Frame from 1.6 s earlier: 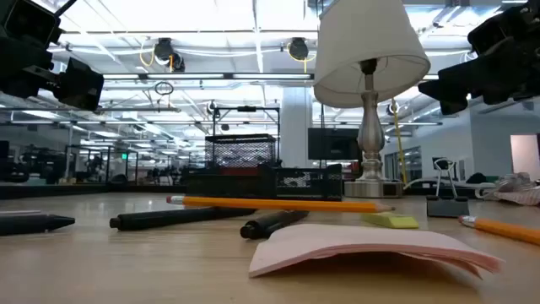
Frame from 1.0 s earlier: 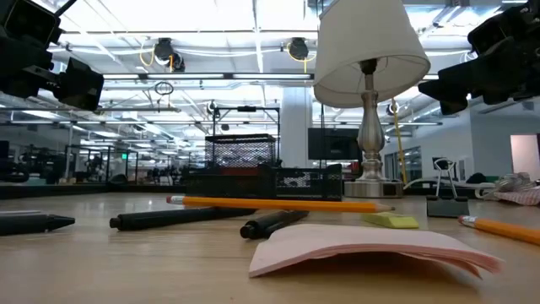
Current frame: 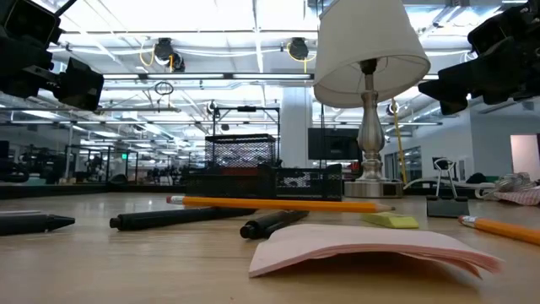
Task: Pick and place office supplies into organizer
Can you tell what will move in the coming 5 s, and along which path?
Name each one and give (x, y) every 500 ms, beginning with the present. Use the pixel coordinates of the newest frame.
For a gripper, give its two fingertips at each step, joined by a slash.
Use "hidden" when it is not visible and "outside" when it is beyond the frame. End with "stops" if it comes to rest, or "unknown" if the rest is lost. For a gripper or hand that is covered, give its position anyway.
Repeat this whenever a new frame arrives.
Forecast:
black binder clip: (447, 194) (447, 194) (447, 194) (447, 194) (447, 194) (447, 194) (447, 194) (447, 194) (447, 194) (448, 194) (374, 127)
robot's right gripper: (434, 93)/(416, 103) (434, 93)/(416, 103) (428, 60)/(413, 80) (446, 42)/(425, 69) (452, 85)/(433, 105) (432, 71)/(418, 87) (393, 65)/(393, 77) (422, 147)/(425, 154) (425, 180)/(428, 184) (428, 183)/(428, 183) (362, 118)/(362, 118)

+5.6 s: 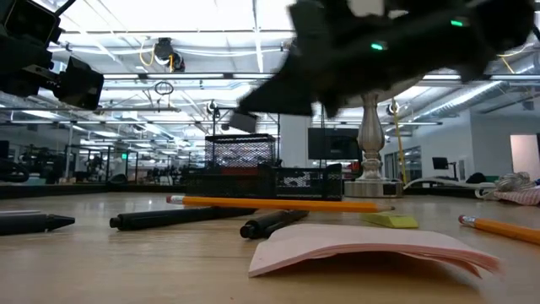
black binder clip: (245, 117) (234, 133) (228, 144) hidden hidden hidden hidden hidden hidden hidden hidden
robot's left gripper: (96, 79)/(42, 58) (96, 79)/(42, 58) (96, 79)/(42, 58) (96, 78)/(42, 57) (97, 75)/(43, 54) (98, 38)/outside (89, 33)/outside (82, 29)/outside outside outside outside
robot's right gripper: (236, 103)/(237, 103) (220, 126)/(221, 126) (225, 135)/(225, 135) (229, 141)/(235, 140) (220, 118)/(225, 120) (221, 72)/(225, 81) (236, 86)/(238, 93) (238, 82)/(240, 90) (230, 51)/(232, 61) (225, 62)/(227, 70) (225, 66)/(228, 73)

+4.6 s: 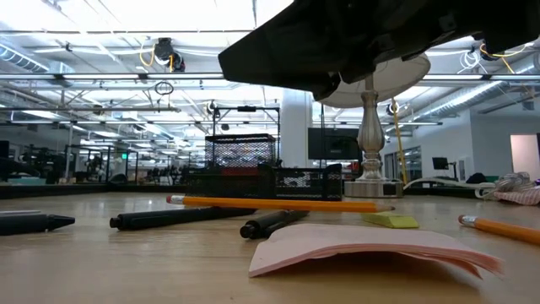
black binder clip: hidden hidden hidden hidden hidden hidden hidden (192, 109) (213, 132) hidden hidden
robot's left gripper: outside outside outside outside outside (20, 170)/(16, 169) (175, 94)/(174, 94) (211, 88)/(212, 87) (221, 118)/(222, 118) (219, 129)/(221, 129) (216, 124)/(218, 123)
robot's right gripper: (224, 64)/(227, 71) (226, 68)/(228, 75) (225, 65)/(227, 72) (224, 67)/(227, 74) (225, 69)/(227, 76) (225, 70)/(228, 76) (227, 73)/(230, 78) (229, 74)/(233, 78) (229, 74)/(233, 79) (230, 76)/(234, 80) (262, 83)/(265, 87)

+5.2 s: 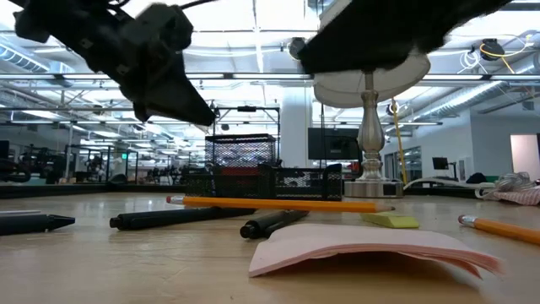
black binder clip: hidden hidden hidden hidden hidden hidden (347, 121) (276, 114) (245, 114) (240, 150) hidden
robot's left gripper: (213, 119)/(214, 116) (230, 77)/(232, 65) (232, 76)/(234, 65) (232, 76)/(234, 64) (232, 76)/(234, 64) (232, 75)/(233, 64) (231, 67)/(231, 56) outside outside outside outside
robot's right gripper: (303, 54)/(305, 64) (503, 30)/(475, 68) outside outside outside outside (363, 94)/(362, 94) (265, 94)/(265, 94) (242, 95)/(242, 95) (236, 140)/(236, 140) (238, 142)/(241, 141)

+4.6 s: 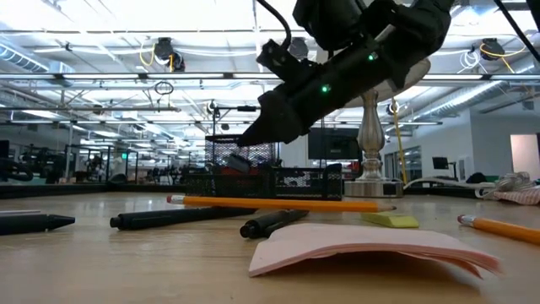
orange pencil: (280, 203) (280, 203) (280, 203) (280, 203) (280, 203) (281, 203) (281, 203) (282, 203) (282, 203) (290, 203) (291, 203)
robot's right gripper: (238, 141)/(238, 141) (238, 143)/(242, 140) (213, 99)/(219, 104) (204, 100)/(210, 108) (199, 118)/(207, 124) (185, 152)/(195, 154) (184, 190)/(194, 190) (185, 195)/(194, 195) (187, 201)/(196, 200) (192, 206)/(201, 205) (194, 206)/(200, 206)

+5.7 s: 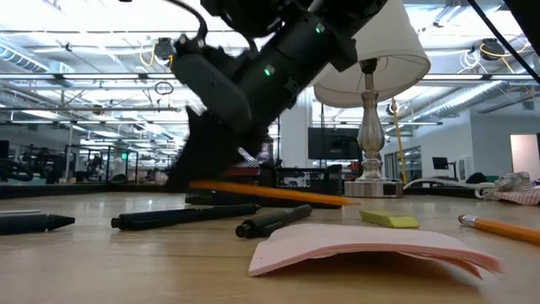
orange pencil: (262, 192) (248, 120) (235, 86) (225, 97) (220, 120) (216, 139) stops
robot's right gripper: (170, 182)/(172, 182) (187, 91)/(188, 91) (176, 47)/(178, 47) (194, 61)/(196, 61) (206, 80)/(209, 80) (193, 65)/(203, 67) (194, 86)/(206, 85) (186, 101)/(199, 100) (179, 120)/(191, 116) (180, 133)/(193, 130) (181, 120)/(183, 120)

